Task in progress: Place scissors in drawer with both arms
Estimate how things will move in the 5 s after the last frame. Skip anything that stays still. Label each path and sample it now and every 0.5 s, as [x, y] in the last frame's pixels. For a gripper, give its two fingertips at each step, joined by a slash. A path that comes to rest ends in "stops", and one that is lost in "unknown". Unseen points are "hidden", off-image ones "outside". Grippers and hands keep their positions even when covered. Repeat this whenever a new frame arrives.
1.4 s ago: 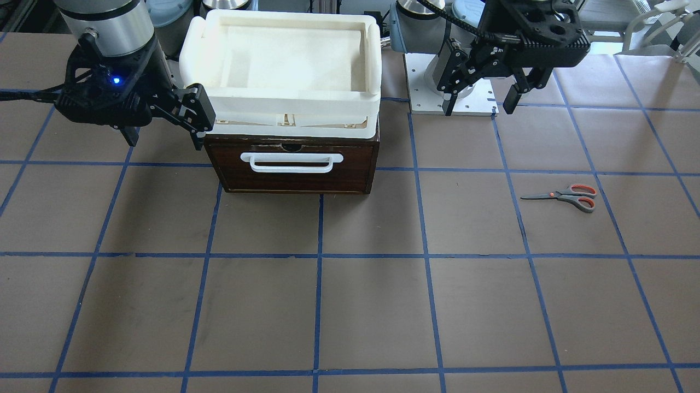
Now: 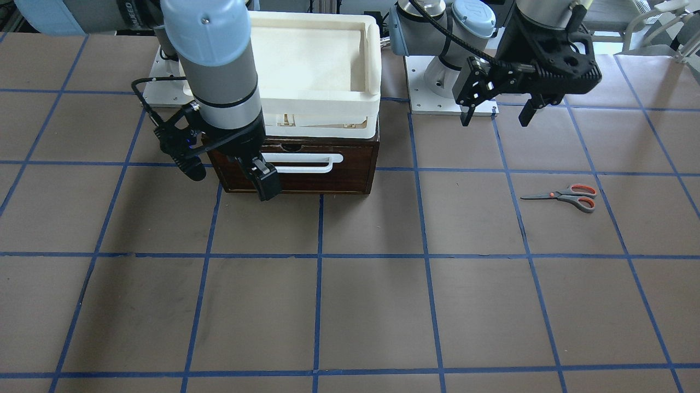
robot's left gripper: [521, 125]/[468, 125] [550, 149]/[503, 144] [583, 164]/[544, 143] [594, 184]/[567, 153] [587, 199]/[570, 166] [581, 210]/[570, 178] [572, 211]/[563, 180] [565, 207]/[557, 176] [563, 204]/[556, 174] [563, 205]/[556, 176] [559, 205]/[553, 181]
robot's right gripper: [270, 197]/[243, 161] [289, 208]/[270, 168] [294, 214]/[281, 174] [298, 210]/[286, 170] [298, 207]/[287, 167] [300, 206]/[290, 166] [300, 204]/[291, 164] [300, 202]/[291, 162] [301, 204]/[292, 164] [302, 206]/[293, 167] [305, 217]/[294, 178]

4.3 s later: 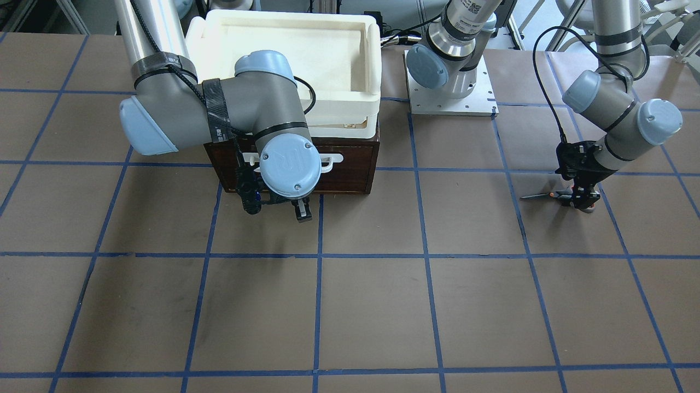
orange and grey scissors: [567, 196] [566, 196] [565, 195] [564, 194] [564, 194] [564, 194] [568, 194] [584, 194] [601, 193] [592, 189] [549, 180]
wooden drawer with white handle: [293, 148] [293, 151] [293, 153] [294, 156] [293, 160] [292, 164] [291, 168] [290, 173] [290, 177] [290, 182] [289, 186]
robot's left gripper: [564, 204]/[556, 175] [561, 205]/[555, 179] [558, 205]/[553, 182] [561, 203]/[557, 187] [562, 203]/[558, 187] [559, 202]/[555, 187] [559, 202]/[556, 189] [566, 203]/[563, 190] [596, 203]/[592, 190] [613, 200]/[606, 185] [592, 200]/[581, 182]
robot's right gripper: [302, 205]/[293, 166] [304, 211]/[294, 172] [307, 223]/[295, 184] [310, 235]/[297, 195] [309, 240]/[296, 200] [305, 244]/[289, 205] [305, 249]/[288, 210] [308, 259]/[290, 220] [309, 267]/[290, 227] [303, 273]/[283, 234] [302, 278]/[282, 238]

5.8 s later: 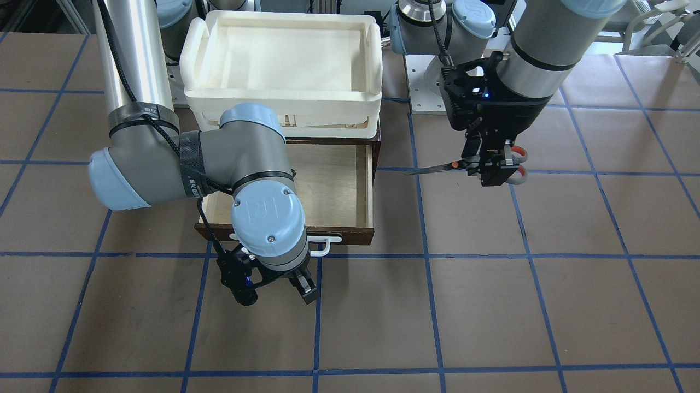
orange and grey scissors: [479, 166] [455, 165] [432, 164] [405, 166] [367, 176] [329, 186] [306, 189] [302, 185] stops
robot's left gripper: [476, 177]/[469, 160] [442, 174]/[437, 157] [433, 175]/[428, 157] [402, 174]/[397, 157] [363, 182]/[358, 165] [319, 198]/[315, 182] [299, 202]/[296, 185] [299, 192]/[297, 176] [294, 188]/[292, 172] [294, 189]/[291, 172] [293, 189]/[289, 166]
robot's right gripper: [306, 288]/[283, 249] [307, 290]/[284, 252] [306, 290]/[283, 252] [301, 279]/[277, 239] [262, 253]/[226, 218] [198, 221]/[142, 203] [181, 177]/[120, 164] [200, 161]/[139, 154] [205, 156]/[143, 151] stops

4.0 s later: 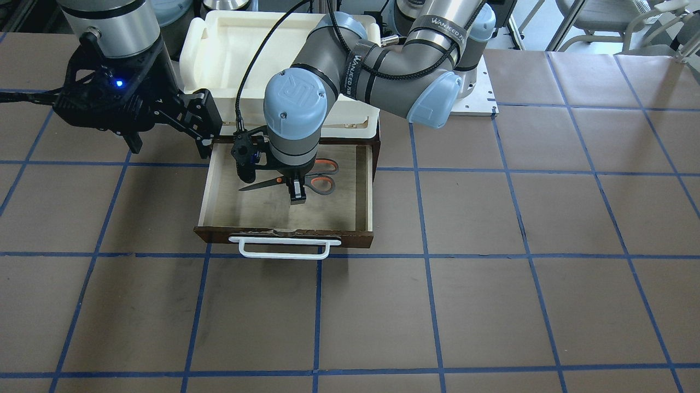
robot's left gripper: [294, 188]/[292, 172] [294, 188]/[291, 172] [293, 189]/[289, 166] [297, 186]/[291, 159] [347, 174]/[333, 146] [457, 141]/[427, 117] [523, 111]/[481, 104] [531, 105]/[481, 107] stops

